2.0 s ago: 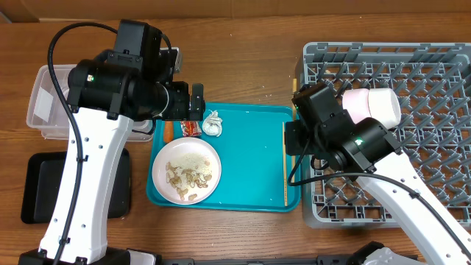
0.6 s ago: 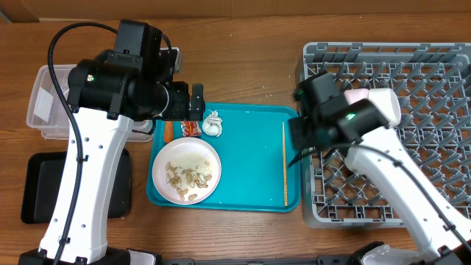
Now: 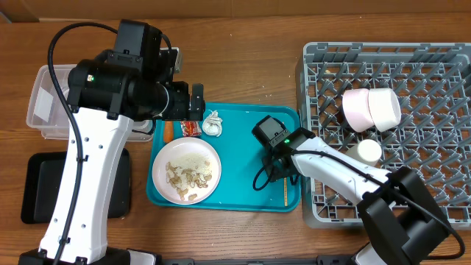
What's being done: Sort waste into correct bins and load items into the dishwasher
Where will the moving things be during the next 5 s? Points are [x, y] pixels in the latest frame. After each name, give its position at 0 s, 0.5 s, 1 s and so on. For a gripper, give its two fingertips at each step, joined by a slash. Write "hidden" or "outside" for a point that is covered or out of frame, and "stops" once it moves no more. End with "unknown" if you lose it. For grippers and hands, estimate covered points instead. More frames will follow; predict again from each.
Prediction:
wooden chopstick: [284, 163] [279, 166] [294, 121] [329, 107] [324, 123] stops
robot's left gripper: [163, 108]/[204, 107] [163, 108]/[204, 107] [163, 108]/[204, 107] [163, 108]/[204, 107] [163, 108]/[204, 107] [163, 108]/[204, 107] [163, 108]/[204, 107] [163, 108]/[204, 107] [163, 108]/[204, 107] [183, 96]/[222, 90] [209, 113]/[244, 116]
robot's right gripper: [275, 169]/[293, 163] [281, 169]/[282, 169] [290, 111]/[290, 111] [331, 120]/[334, 119] [318, 114]/[335, 112] [297, 113]/[329, 108] [301, 128]/[339, 113] [329, 117]/[377, 106] [355, 111]/[409, 109] stops

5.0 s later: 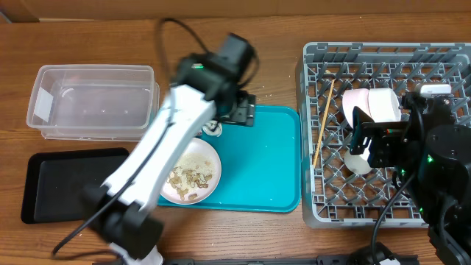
crumpled white napkin: [212, 124] [212, 124] [216, 130] hidden hidden hidden [121, 99] [121, 99] hidden [121, 99] [121, 99]
red wrapper: hidden [188, 116] [188, 116] [188, 116] [188, 116] [188, 116] [188, 116] [171, 109] [122, 102] [124, 118] [124, 118]
robot's left gripper: [209, 113]/[244, 116] [207, 119]/[230, 121] [216, 132]/[216, 132] [124, 87]/[133, 83] [112, 99]/[138, 87] [174, 111]/[207, 107] [179, 122]/[197, 117] [186, 94]/[186, 94] [117, 101]/[121, 98] [146, 102]/[175, 96] [176, 120]/[207, 118]

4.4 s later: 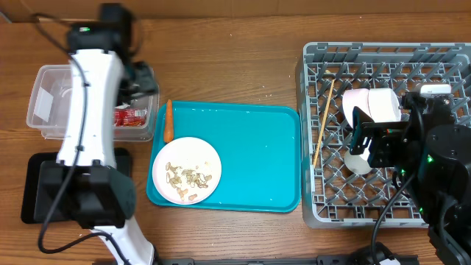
orange carrot: [169, 121] [169, 121] [169, 121] [169, 121] [169, 122] [172, 122] [167, 102] [132, 131] [102, 193] [106, 188] [108, 185]
pale pink plate: [186, 171] [186, 171] [186, 171] [186, 171] [188, 171] [195, 172] stops
robot's left gripper: [127, 103]/[152, 95] [182, 121]/[214, 121] [163, 124]/[181, 120] [166, 124]/[182, 122] [166, 125]/[180, 124] [172, 124]/[178, 124] [163, 99]/[169, 99] [119, 127]/[125, 125] [94, 194]/[97, 189] [97, 203]/[111, 170] [162, 149]/[187, 143]

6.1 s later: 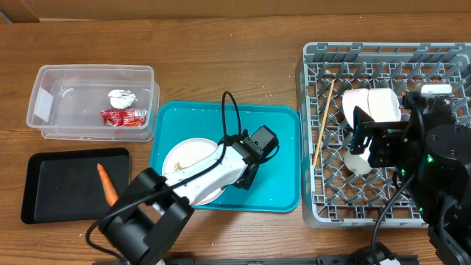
pale pink plate: [197, 172] [195, 159] [186, 155] [178, 151] [154, 152] [125, 157] [96, 161] [85, 162] [84, 166] [75, 163] [77, 157]
rice and peanut scraps: [197, 177] [194, 165] [184, 160] [175, 156] [154, 159] [130, 165] [105, 171] [96, 179] [92, 192] stops
robot's left gripper: [227, 173]/[232, 176] [226, 172]/[226, 172] [221, 167]/[221, 167] [215, 160]/[216, 160] [172, 146]/[172, 146] [143, 155]/[144, 154] [124, 148]/[124, 148] [111, 142]/[111, 142] [99, 150]/[99, 150] [88, 151]/[88, 150] [87, 151]/[88, 151]

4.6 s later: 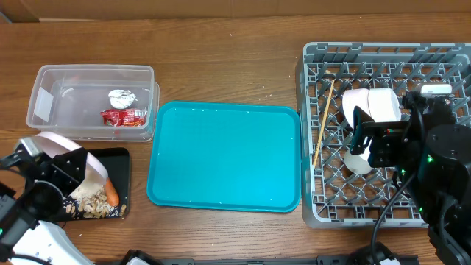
wooden chopstick: [323, 122] [323, 122] [323, 122] [323, 122] [323, 122] [323, 122] [314, 132] stops
pale pink plate: [72, 161] [79, 155] [168, 118] [257, 81] [330, 55] [336, 75] [326, 93] [324, 84] [322, 90] [321, 95] [321, 95]
robot's left gripper: [84, 150]/[84, 150] [88, 151]/[88, 151] [92, 130]/[93, 130] [228, 48]/[228, 48] [334, 60]/[334, 60] [339, 71]/[339, 71] [327, 77]/[343, 68] [316, 67]/[334, 58] [302, 88]/[324, 80] [261, 74]/[284, 64] [144, 117]/[189, 111]

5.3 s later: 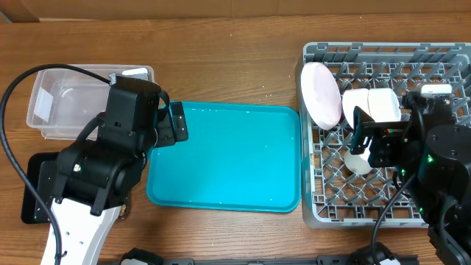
robot's left gripper: [128, 118]/[175, 111] [134, 116]/[180, 110] [143, 116]/[186, 112] [149, 118]/[190, 115] [149, 118]/[190, 116] [150, 118]/[190, 116] [123, 100]/[170, 99] [107, 148]/[153, 145] [121, 162]/[162, 160] [128, 162]/[167, 160] [128, 162]/[167, 160]
robot's right gripper: [356, 111]/[411, 109] [361, 111]/[416, 110] [364, 137]/[410, 141] [343, 148]/[382, 149] [339, 147]/[377, 148] stops

